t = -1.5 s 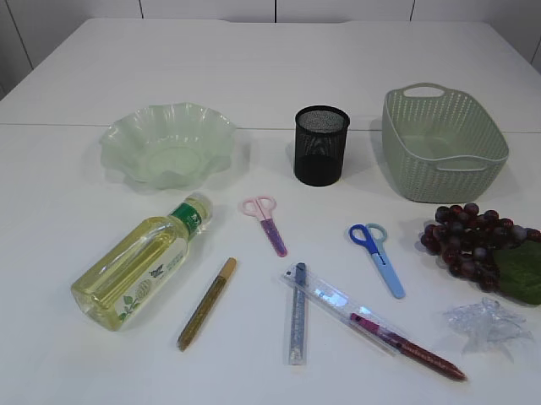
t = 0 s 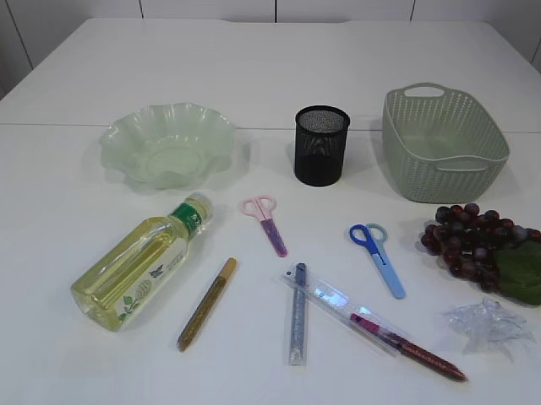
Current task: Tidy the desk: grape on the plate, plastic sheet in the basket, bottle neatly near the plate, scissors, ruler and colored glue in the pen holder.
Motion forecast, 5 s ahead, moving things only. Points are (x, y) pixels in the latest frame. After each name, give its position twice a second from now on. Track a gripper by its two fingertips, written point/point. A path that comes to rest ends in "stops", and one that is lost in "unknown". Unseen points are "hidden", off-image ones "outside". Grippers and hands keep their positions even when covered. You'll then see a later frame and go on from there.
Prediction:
robot's left gripper: outside outside outside outside outside outside outside outside outside/(1, 167) stops
robot's right gripper: outside outside outside outside (527, 252)/outside (524, 234)/outside (508, 245)/outside (499, 259)/outside (512, 254)/(527, 249) (517, 252)/(524, 250) (525, 246)/(530, 244)

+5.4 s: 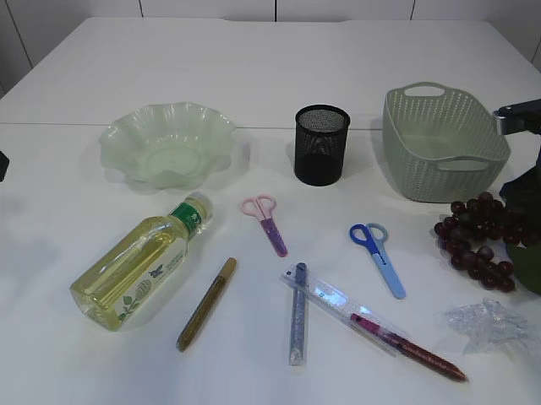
bunch of dark red grapes: (502, 241) (516, 219) (533, 175) (514, 146) (436, 128) (352, 114) (345, 110) (348, 102) (350, 95) (340, 87) (337, 84)
robot's left gripper: outside/(1, 168) outside/(1, 168) outside/(1, 168) outside/(2, 168) outside/(19, 162) outside/(28, 128) (46, 30)/(89, 30) (71, 93)/(114, 93) (111, 54)/(147, 45) (206, 85)/(233, 107) (222, 95)/(254, 113)
robot's right gripper: (537, 229)/outside outside outside outside (438, 87)/(444, 88) (352, 62)/(358, 64) (349, 56)/(355, 58) (348, 46)/(355, 48) (347, 38)/(353, 41) (347, 30)/(354, 34) (333, 15)/(340, 19)

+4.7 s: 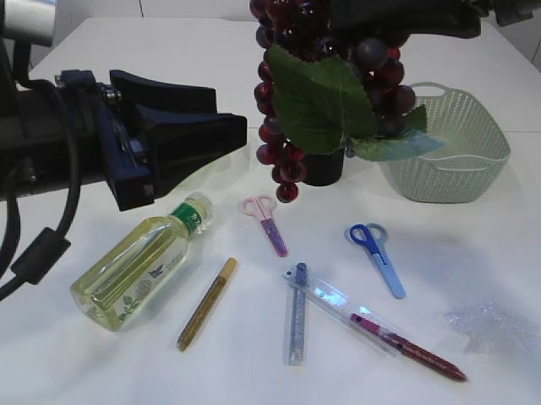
bunch of dark red grapes: (336, 83) (338, 85) (340, 88) (342, 91) (324, 94) (307, 98) (278, 113) (269, 99) (202, 77) (162, 58) (173, 50)
robot's left gripper: (219, 105)/(243, 129) (220, 84)/(255, 104) (234, 80)/(267, 112) (285, 62)/(321, 98) (293, 59)/(323, 87) (302, 67)/(314, 77) (289, 50)/(301, 57) (272, 33)/(284, 39) (193, 18)/(205, 21) outside outside
robot's right gripper: (337, 16)/(344, 21) (327, 8)/(334, 13) (326, 12)/(333, 17) (321, 13)/(329, 19) (318, 25)/(326, 31) (319, 27)/(327, 33) (311, 29)/(345, 49) (343, 74)/(380, 78) (461, 128)/(512, 122) (521, 150)/outside (525, 148)/outside

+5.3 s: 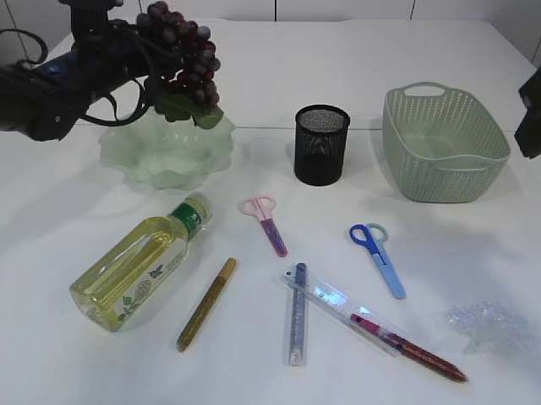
bunch of dark red grapes: (180, 66) (168, 95) (172, 118) (161, 123) (154, 130) (160, 135) stops
robot's left gripper: (168, 26)/(180, 28) (158, 62)/(171, 64) (153, 80)/(179, 87) (132, 92)/(166, 102) (114, 102)/(150, 110) (108, 97)/(146, 101) (109, 108)/(149, 112) (93, 170)/(135, 174) (62, 146)/(105, 150) (15, 183)/(57, 188) outside/(9, 193)
robot's right gripper: (526, 148)/outside (528, 148)/outside (530, 147)/outside (530, 147)/outside (530, 147)/outside (527, 142)/outside (526, 141)/outside (526, 141)/outside outside (538, 185)/outside (539, 320)/outside

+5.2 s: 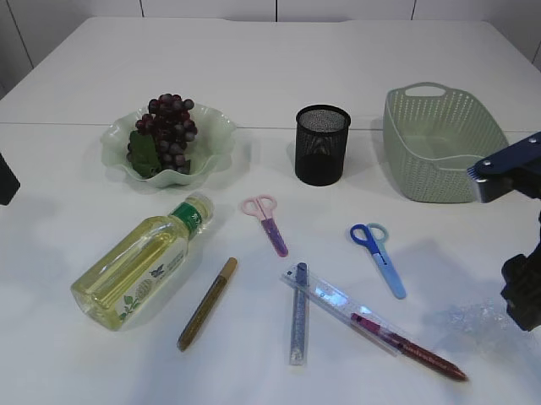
crumpled clear plastic sheet: (488, 326) (488, 326) (497, 327) (506, 329) (508, 329) (505, 329) (503, 333) (502, 334) (507, 276) (479, 143) (456, 124)
robot's right gripper: (523, 321)/outside (491, 347)/(534, 316) (485, 337)/(528, 307) (477, 317)/(528, 292) (486, 316)/(538, 295) (474, 329)/(523, 308) (472, 334)/(514, 315) (485, 331)/(505, 322) (484, 269)/(503, 261) (464, 135)/(484, 130) (447, 110)/(465, 106)

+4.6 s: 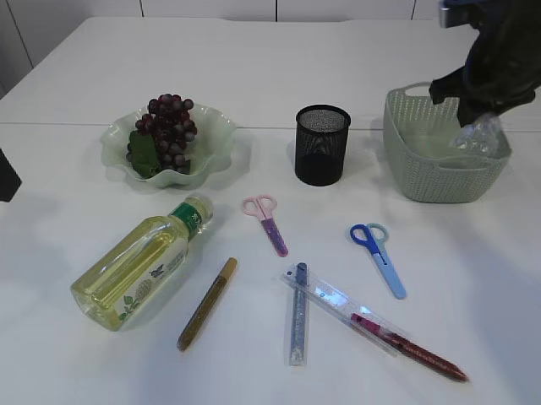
crumpled clear plastic sheet: (478, 133) (451, 124) (429, 154) stops
robot's left gripper: outside/(11, 189) outside/(16, 194) outside/(16, 194) outside/(15, 196) outside/(14, 196) outside/(23, 181) (54, 216)/(87, 227) (100, 219)/(141, 240) (117, 239)/(156, 260) (118, 245)/(156, 267) (115, 243)/(157, 267)
robot's right gripper: (466, 123)/(485, 118) (440, 114)/(461, 109) (434, 127)/(478, 119) (431, 97)/(471, 95) (448, 105)/(494, 101) (517, 182)/outside outside stops

